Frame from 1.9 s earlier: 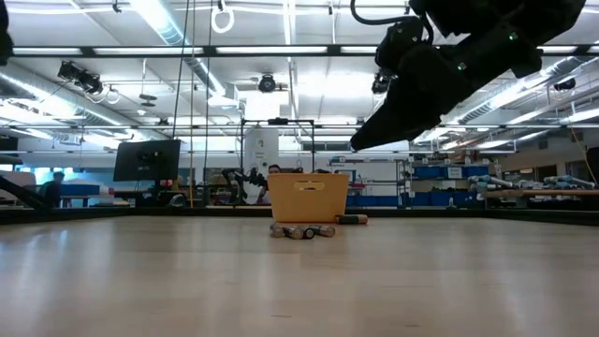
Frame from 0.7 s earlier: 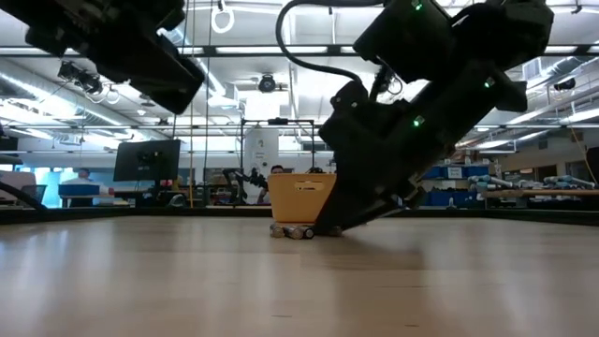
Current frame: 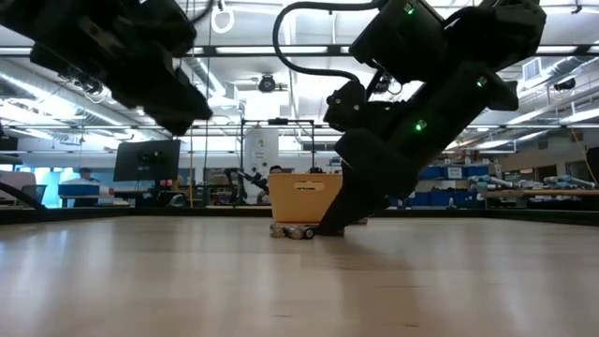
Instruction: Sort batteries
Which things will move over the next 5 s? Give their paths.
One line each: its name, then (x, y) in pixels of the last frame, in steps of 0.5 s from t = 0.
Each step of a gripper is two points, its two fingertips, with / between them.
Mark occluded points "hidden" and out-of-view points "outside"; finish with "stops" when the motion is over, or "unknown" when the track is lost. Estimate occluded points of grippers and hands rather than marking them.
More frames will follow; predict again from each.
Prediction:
AA battery: (327, 230) (326, 227) (307, 214) (301, 201) (294, 188) (288, 178) (286, 175) (284, 171) (282, 170) (132, 114) hidden
AA battery: (276, 230) (274, 230) (265, 230) (265, 230) (266, 230) (264, 230) (256, 231) stops
robot's left gripper: (209, 114)/(208, 114) (245, 180)/(241, 177) (270, 187)/(267, 182) (273, 183)/(267, 176) (279, 172)/(274, 164) (276, 173)/(274, 171) (273, 172)/(268, 167) (271, 173)/(269, 171) (268, 172)/(266, 171) (132, 112)/(125, 108) outside
robot's right gripper: (328, 237)/(330, 236) (328, 229)/(329, 228) (312, 213)/(313, 212) (288, 182)/(290, 183) (282, 172)/(284, 173) (280, 168)/(282, 170) (278, 165)/(280, 167) (276, 161)/(278, 162) (271, 150)/(275, 154) (293, 134)/(301, 139) (306, 162)/(313, 162)

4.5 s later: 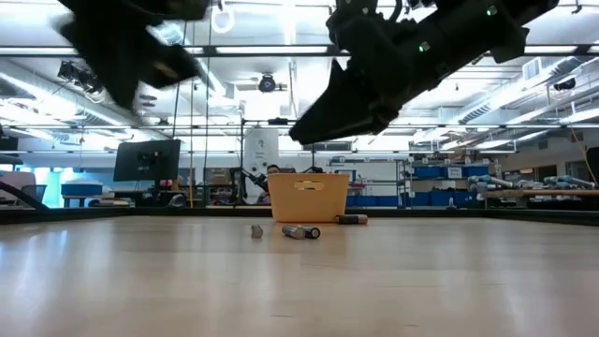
black and copper battery: (353, 219) (353, 219) (353, 219) (353, 219) (353, 219) (353, 219) (353, 219) (350, 221) (342, 162) (309, 135) hidden
robot's left gripper: (132, 112)/(125, 108) outside outside outside outside outside (186, 20)/(185, 19) (193, 45)/(192, 44) (197, 44)/(196, 43) (203, 33)/(202, 32) (203, 34)/(202, 33)
robot's right gripper: (293, 134)/(301, 139) (306, 162)/(313, 162) (303, 167)/(309, 166) (303, 166)/(311, 167) (369, 152)/(375, 148) (364, 182)/(369, 183) (355, 210)/(359, 207) (359, 230)/(360, 228) (356, 187)/(356, 188) (309, 118)/(310, 119) (310, 172)/(312, 172)

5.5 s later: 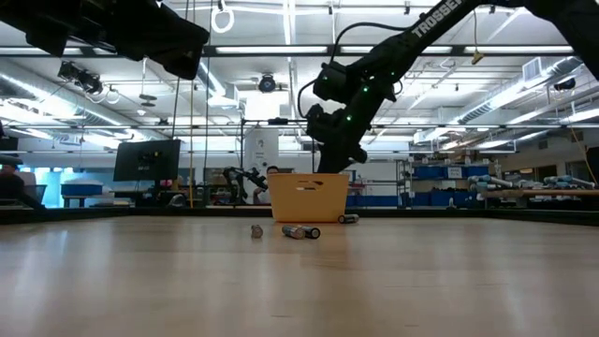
AA battery: (256, 231) (256, 231) (256, 231) (256, 231) (256, 231) (251, 228) (244, 223) (175, 134) (39, 64) hidden hidden
robot's left gripper: (207, 36)/(206, 35) (218, 100)/(217, 100) (232, 167)/(230, 167) (250, 206)/(239, 207) (265, 228)/(240, 233) (246, 246)/(236, 247) (236, 232)/(233, 232) (198, 161)/(195, 160) (32, 68)/(26, 65) outside outside
robot's right gripper: (317, 180)/(318, 180) (343, 118)/(343, 118) (370, 102)/(370, 102) (384, 99)/(384, 99) (391, 95)/(391, 95) (391, 94)/(391, 95) (394, 98)/(393, 98) (403, 112)/(403, 112) stops

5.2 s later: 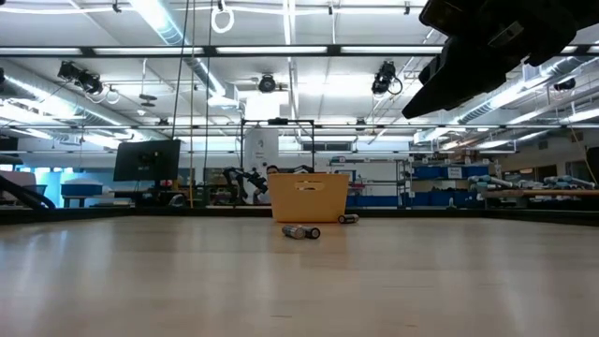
AA battery: (293, 232) (293, 232) (293, 232) (293, 232) (293, 232) (293, 232) (292, 233) (290, 233) (264, 212) (189, 122) (79, 89)
AA battery: (310, 232) (310, 232) (310, 232) (310, 232) (310, 232) (310, 232) (325, 233) (340, 233) (361, 233) (391, 233) (425, 234)
robot's left gripper: outside outside (130, 91)/(130, 91) (245, 167)/(245, 167) (291, 219)/(286, 219) (300, 220)/(279, 223) (295, 234)/(274, 236) (284, 241)/(275, 242) (258, 220)/(255, 220) (197, 122)/(194, 121) (30, 87)/(24, 85)
robot's right gripper: (406, 114)/(405, 114) (394, 96)/(394, 97) (381, 109)/(381, 110) (390, 135)/(389, 135) (393, 135)/(393, 135) (394, 134)/(394, 134) (395, 135)/(395, 136) (395, 136)/(395, 136) (393, 133)/(393, 134) (390, 132)/(390, 133) (384, 135)/(384, 135)

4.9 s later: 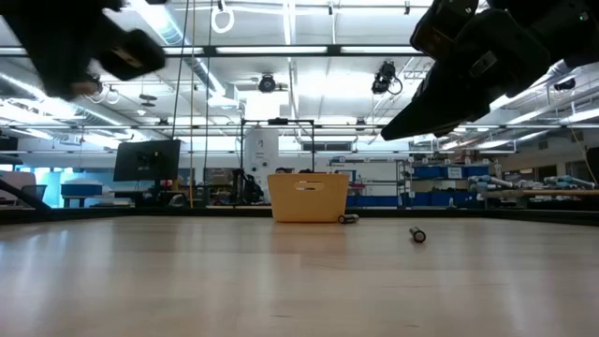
AA battery: (417, 234) (453, 235) (493, 237) (537, 238) (584, 239) hidden hidden hidden hidden hidden hidden
black and copper battery: (348, 219) (348, 219) (348, 219) (348, 219) (348, 219) (348, 219) (348, 219) (348, 219) (351, 209) (355, 197) (337, 188)
robot's left gripper: (70, 97)/(65, 94) outside outside outside outside (35, 39)/(34, 38) (122, 24)/(122, 23) (122, 24)/(121, 23) (124, 22)/(123, 21) (125, 21)/(124, 20) (129, 16)/(128, 16)
robot's right gripper: (384, 134)/(384, 135) (373, 126)/(373, 127) (362, 128)/(362, 129) (357, 129)/(357, 130) (357, 128)/(356, 129) (363, 160)/(364, 161) (349, 186)/(360, 186) (338, 216)/(358, 211) (336, 226)/(349, 224) (347, 204)/(356, 203) (313, 122)/(325, 129)

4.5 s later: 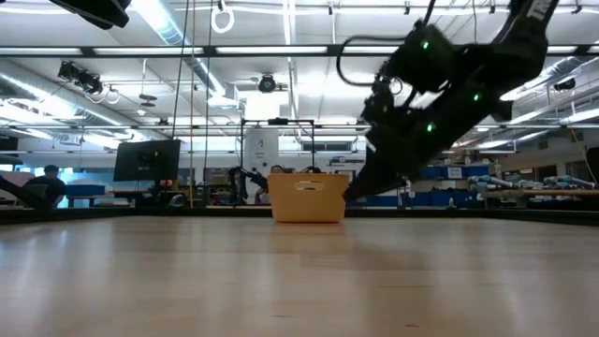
black and copper battery: (355, 197) (337, 188) (320, 180) (302, 171) hidden hidden hidden hidden hidden hidden hidden
robot's left gripper: (125, 21)/(124, 20) (129, 16)/(128, 16) (129, 14)/(129, 13) (130, 11)/(130, 10) outside outside outside (187, 1)/(186, 0) (194, 8)/(193, 7) (192, 19)/(191, 19) (190, 23)/(190, 22)
robot's right gripper: (347, 204)/(356, 203) (313, 122)/(325, 129) (301, 147)/(313, 151) (297, 168)/(312, 171) (295, 144)/(307, 145) (307, 151)/(308, 151) (328, 146)/(328, 146) (477, 169)/(476, 169) outside outside outside

